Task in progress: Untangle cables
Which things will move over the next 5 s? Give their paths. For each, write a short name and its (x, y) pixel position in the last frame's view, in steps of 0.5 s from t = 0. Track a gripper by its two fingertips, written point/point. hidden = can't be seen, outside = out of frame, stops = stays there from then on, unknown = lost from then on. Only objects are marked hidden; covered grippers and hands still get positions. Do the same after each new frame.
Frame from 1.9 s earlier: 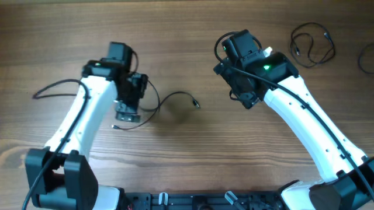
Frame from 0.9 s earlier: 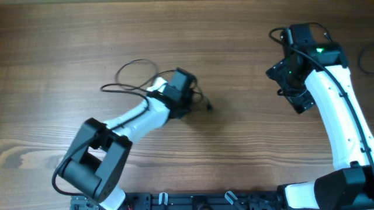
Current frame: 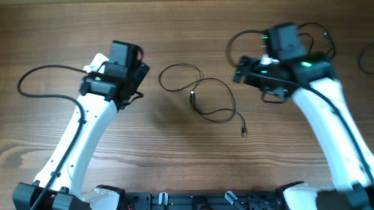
black USB cable: (203, 98) (203, 98) (203, 98) (251, 97) (347, 120) (340, 119) stops
robot's left gripper: (122, 94)/(139, 68) (113, 106)/(129, 79) stops
robot's right gripper: (235, 74)/(265, 84) (185, 112)/(200, 104) (197, 109)/(197, 108) (250, 87)/(250, 87) (369, 98)/(369, 98) (366, 101)/(367, 102) (343, 57)/(364, 82) (316, 99)/(344, 118) (282, 88)/(318, 85) (271, 105)/(303, 99) (268, 108)/(299, 105)

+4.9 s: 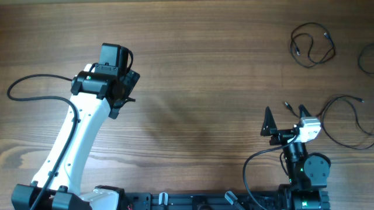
robot's left gripper: (113, 106)/(128, 79) (113, 106)/(128, 79) (113, 103)/(129, 76) (115, 104)/(144, 86) (100, 122)/(132, 104) (42, 157)/(60, 125) (37, 187)/(51, 161) (48, 209)/(65, 181) (44, 208)/(58, 184) (86, 115)/(110, 107) (99, 113)/(126, 109)

